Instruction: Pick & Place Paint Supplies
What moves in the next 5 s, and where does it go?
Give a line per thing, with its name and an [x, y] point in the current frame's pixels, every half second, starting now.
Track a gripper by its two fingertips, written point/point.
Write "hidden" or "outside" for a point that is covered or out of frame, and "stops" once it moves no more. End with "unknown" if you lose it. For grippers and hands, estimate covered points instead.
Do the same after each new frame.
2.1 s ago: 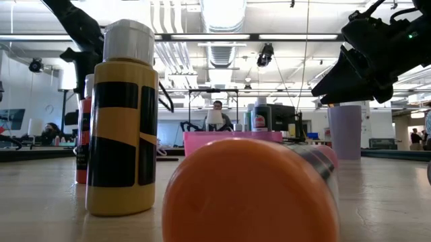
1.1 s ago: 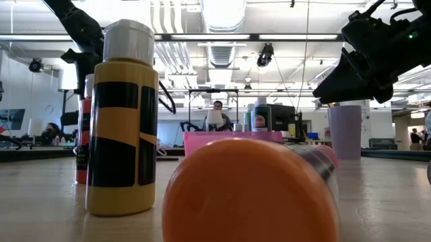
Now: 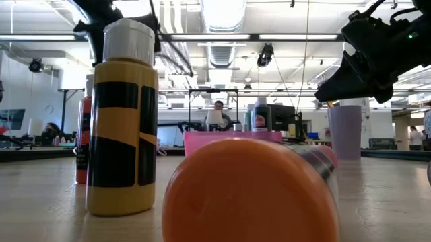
black-handled paintbrush: [168, 44] [188, 34] [208, 25] [232, 51] [245, 67] [263, 33] [281, 18] [298, 10] [315, 3] stops
robot's left gripper: [130, 126]/[130, 126] [177, 66]/[176, 66] [202, 36]/[202, 36] [227, 34]/[226, 34] [236, 33]/[235, 33] outside outside outside outside outside outside
robot's right gripper: [316, 97]/[317, 99] [316, 98]/[317, 99] [313, 94]/[316, 97] [298, 56]/[301, 63] [291, 22]/[295, 34] outside outside outside outside outside outside

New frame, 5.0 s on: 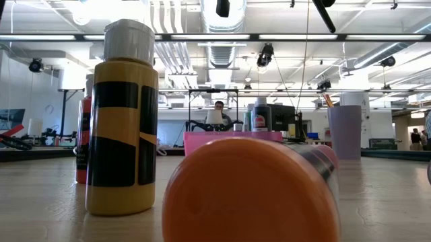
black-handled paintbrush: [317, 1] [319, 1] [312, 5] [321, 52] [341, 54] [345, 65] [346, 68] [339, 83] [335, 97] [339, 113] [340, 124]
robot's left gripper: outside outside outside outside/[265, 2] [231, 34]/[233, 44] [223, 71]/[228, 72] [221, 76]/[226, 77] stops
robot's right gripper: outside outside outside [299, 10]/[299, 10] [331, 17]/[331, 17] [335, 32]/[335, 32] [339, 38]/[339, 38] [330, 54]/[330, 54] [323, 70]/[323, 70] [325, 82]/[325, 82] [329, 91]/[329, 91]

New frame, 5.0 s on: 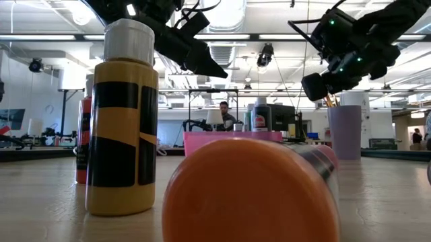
robot's left gripper: [222, 74]/[226, 76] [222, 74]/[226, 76] [222, 74]/[226, 76] [222, 75]/[227, 75] [222, 77]/[229, 71] [235, 81]/[246, 74] [254, 104]/[269, 100] [262, 121]/[278, 117] [257, 130]/[274, 126] [259, 145]/[277, 140] [266, 166]/[287, 161]
robot's right gripper: [329, 91]/[329, 91] [327, 93]/[329, 92] [318, 75]/[329, 70] [306, 37]/[316, 33] [304, 12]/[310, 13] [316, 15]/[320, 15] [321, 19]/[328, 18] stops

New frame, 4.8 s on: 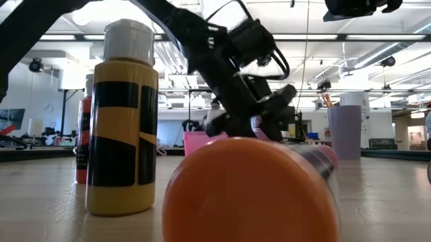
white paint bottle with black tape: hidden hidden hidden hidden hidden hidden hidden hidden hidden [282, 114] [267, 77]
robot's left gripper: [262, 154]/[279, 150] [267, 166]/[288, 161] [272, 163]/[283, 161] [275, 160]/[286, 158] [276, 160]/[286, 157] [272, 162]/[284, 159] [271, 162]/[285, 160] [272, 162]/[284, 160] [275, 153]/[285, 150] [272, 122]/[280, 119] [252, 72]/[257, 67]
robot's right gripper: [324, 19]/[330, 19] [322, 19]/[331, 19] [322, 19]/[331, 19] [324, 19]/[329, 19] [325, 19]/[328, 19] [324, 19]/[330, 19] [322, 20]/[331, 19] [322, 20]/[332, 19] [323, 20]/[330, 19] [317, 23]/[324, 23] [304, 18]/[311, 23]

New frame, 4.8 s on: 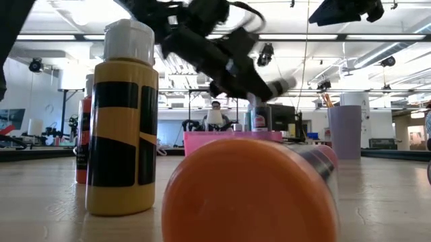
white paint bottle with black tape: [272, 90] [260, 56] [248, 22] [246, 15] [246, 15] [247, 17] [247, 17] [247, 18] [248, 21] [249, 29] [257, 53]
robot's left gripper: [262, 98]/[268, 94] [246, 49]/[249, 43] [247, 29]/[247, 21] [247, 27]/[246, 19] [247, 28]/[246, 20] [247, 29]/[246, 22] [247, 30]/[246, 22] [247, 31]/[246, 23] [247, 34]/[247, 26] [244, 42]/[245, 33] [207, 40]/[216, 35]
robot's right gripper: [309, 21]/[317, 24] outside/[292, 5] outside outside outside/[264, 2] outside/[260, 8] outside/[257, 7] outside/[256, 6] outside/[258, 6] [255, 10]/[259, 16] [257, 37]/[262, 41]

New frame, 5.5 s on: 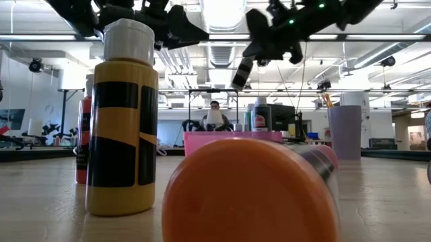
white paint bottle with black tape: [244, 69] [234, 88] [224, 108] [219, 125] [220, 132] [221, 137] stops
robot's left gripper: [200, 41]/[209, 37] [200, 43]/[209, 39] [193, 40]/[201, 34] [193, 39]/[201, 33] [193, 40]/[201, 34] [193, 40]/[201, 34] [193, 40]/[201, 34] [193, 40]/[201, 34] [193, 40]/[201, 34] [192, 46]/[200, 40] [190, 79]/[200, 73]
robot's right gripper: [244, 55]/[249, 57] [224, 73]/[230, 73] [218, 94]/[224, 94] [214, 109]/[219, 108] [214, 117]/[220, 116] [216, 121]/[221, 120] [217, 121]/[222, 120] [215, 121]/[224, 119] [217, 121]/[223, 119] [212, 108]/[217, 106] [247, 64]/[250, 64]

